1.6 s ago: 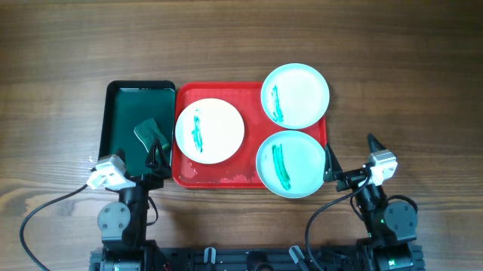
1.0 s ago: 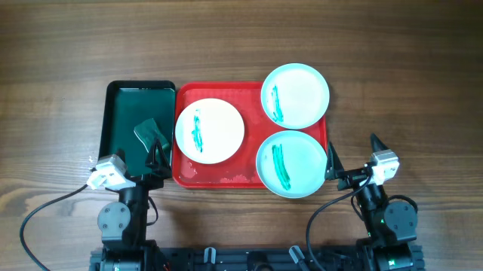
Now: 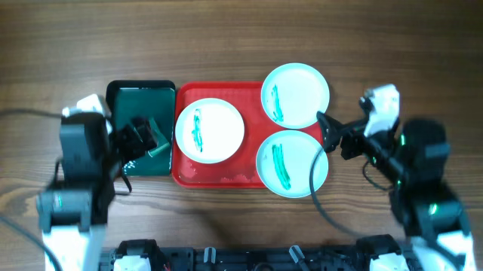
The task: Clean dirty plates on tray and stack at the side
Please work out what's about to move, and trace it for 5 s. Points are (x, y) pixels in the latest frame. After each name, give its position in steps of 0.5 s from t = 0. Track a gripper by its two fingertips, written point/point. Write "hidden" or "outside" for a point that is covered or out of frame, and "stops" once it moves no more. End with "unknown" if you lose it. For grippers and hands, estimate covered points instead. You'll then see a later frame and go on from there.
green sponge: (153, 139) (154, 140) (154, 141) (154, 141) (154, 140) (154, 140) (164, 115) (195, 133) stops
robot's left gripper: (105, 139)/(145, 122) (121, 145)/(144, 124) (138, 142)/(154, 132) (147, 137)/(154, 133) (148, 134)/(153, 131) (151, 132)/(151, 132) (163, 105)/(163, 105) (195, 125)/(195, 125) (196, 132)/(196, 132) (221, 121)/(221, 121) (205, 122)/(205, 122)
robot's right gripper: (319, 113)/(358, 101) (258, 100)/(283, 96) (251, 106)/(271, 104) (251, 106)/(271, 104) (250, 104)/(272, 101) (250, 109)/(269, 108) (236, 129)/(243, 129) stops

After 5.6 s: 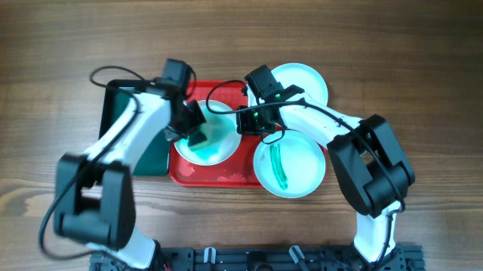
green sponge: (196, 135) (136, 123) (136, 122) (149, 119) (171, 115) (171, 115) (171, 115) (171, 115) (171, 115) (173, 118) (192, 131)
white plate: (208, 132) (229, 119) (229, 97) (272, 88) (345, 87) (372, 122) stops
pale green plate: (289, 163) (289, 163) (289, 163) (289, 163) (289, 163) (289, 163) (289, 163) (253, 157) (219, 145) (211, 140) (210, 140)
robot's left gripper: (196, 131)/(196, 131) (132, 115)/(132, 115) (131, 114)/(131, 114) (131, 113)/(131, 113) (169, 106)/(169, 106) (170, 106)/(170, 106) (170, 105)/(170, 105) (170, 105)/(170, 105) (170, 105)/(170, 105) (170, 106)/(170, 106) (201, 128)/(201, 128)
robot's right gripper: (238, 130)/(239, 130) (261, 112)/(262, 112) (244, 91)/(244, 90) (241, 108)/(241, 108) (381, 103)/(381, 103) (382, 136)/(394, 147) (317, 158)/(327, 159) (296, 166)/(296, 166) (253, 145)/(253, 145) (241, 134)/(244, 134) (242, 135)/(243, 135)

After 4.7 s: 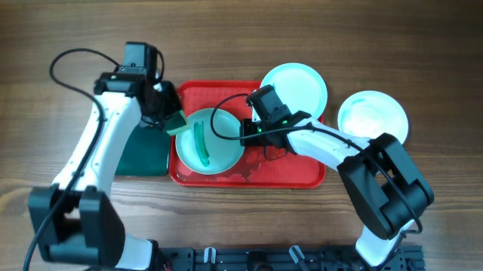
green sponge: (174, 120) (203, 138) (210, 151) (198, 143) (225, 126) (211, 123) (204, 148) (214, 148) (213, 146) (213, 136) (219, 120)
pale green plate: (210, 141) (210, 140) (212, 143) (211, 139) (215, 130) (213, 131) (213, 139) (217, 135) (217, 132) stops
robot's left gripper: (174, 112)/(174, 112) (205, 130)/(205, 130) (200, 140)/(200, 140) (198, 140)/(198, 140) (221, 116)/(221, 116) (211, 116)/(211, 116) (207, 147)/(207, 147) (219, 139)/(219, 139) (224, 150)/(224, 150) (191, 121)/(191, 121) (243, 121)/(243, 121)

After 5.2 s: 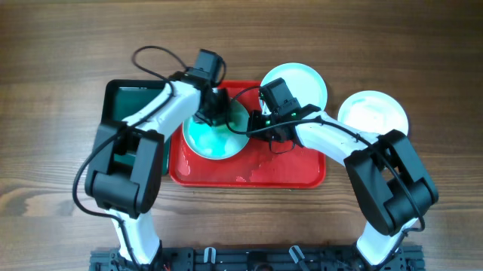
green sponge: (220, 114) (204, 136) (205, 131) (195, 98) (183, 96) stops
pale green plate: (217, 128) (215, 142) (214, 139) (229, 131) (242, 112) (260, 100) (294, 99) (352, 105) (373, 122) stops
robot's left gripper: (223, 114)/(223, 114) (202, 134)/(202, 134) (206, 127)/(206, 127) (188, 85)/(188, 85) (182, 90)/(182, 90) stops
robot's right gripper: (249, 131)/(249, 131) (241, 127)/(247, 128) (246, 137)/(246, 137) (259, 137)/(259, 137) (269, 108)/(269, 108) (266, 101)/(267, 101) (305, 107)/(306, 107) (412, 126)/(413, 126) (388, 126)/(398, 134) (299, 101)/(311, 103) (275, 126)/(286, 128)

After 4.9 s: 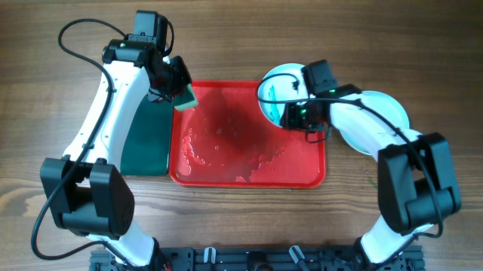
green sponge: (184, 97) (184, 98) (188, 99) (196, 104) (199, 117) (202, 129) (204, 131) (206, 133) (227, 120) (214, 127) (221, 118)
pale blue plate: (291, 96) (280, 115) (270, 129) (263, 128) (246, 127) (229, 126) (226, 126) (223, 126) (227, 122) stops
robot's left gripper: (182, 88)/(182, 88) (182, 88)/(182, 88) (183, 89)/(183, 89) (199, 91)/(199, 91) (199, 90)/(199, 90) (201, 122)/(201, 122) (229, 123)/(229, 123) (204, 129)/(204, 129) (222, 108)/(222, 108) (217, 133)/(217, 133) (230, 106)/(230, 106)
robot's right gripper: (280, 123)/(291, 125) (241, 146)/(252, 145) (289, 117)/(301, 118) (297, 133)/(298, 133) (255, 126)/(256, 126) (260, 125)/(260, 125) (260, 123)/(260, 123) (255, 125)/(255, 125) (259, 122)/(259, 122) stops

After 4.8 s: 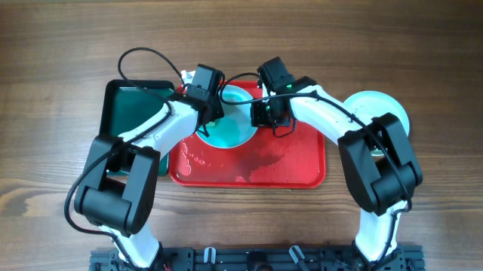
green sponge: (211, 117) (236, 119) (218, 110) (199, 101) (191, 100) (190, 101) (190, 101) (190, 102) (190, 102) (190, 102) (193, 108)
pale blue plate: (226, 117) (227, 122) (226, 124) (225, 125) (248, 116) (270, 105) (276, 99) (272, 93) (268, 106) (264, 124) (256, 117)
robot's left gripper: (206, 108)/(206, 108) (235, 117)/(235, 117) (230, 141)/(230, 141) (205, 114)/(205, 114) (188, 91)/(188, 91) stops
robot's right gripper: (256, 122)/(257, 122) (258, 122)/(258, 122) (256, 124)/(256, 124) (256, 124)/(256, 124) (265, 130)/(266, 130) (302, 102)/(303, 102) (295, 97)/(295, 97) (303, 99)/(303, 99) (274, 123)/(289, 128) (280, 115)/(286, 112) (284, 109)/(291, 106)

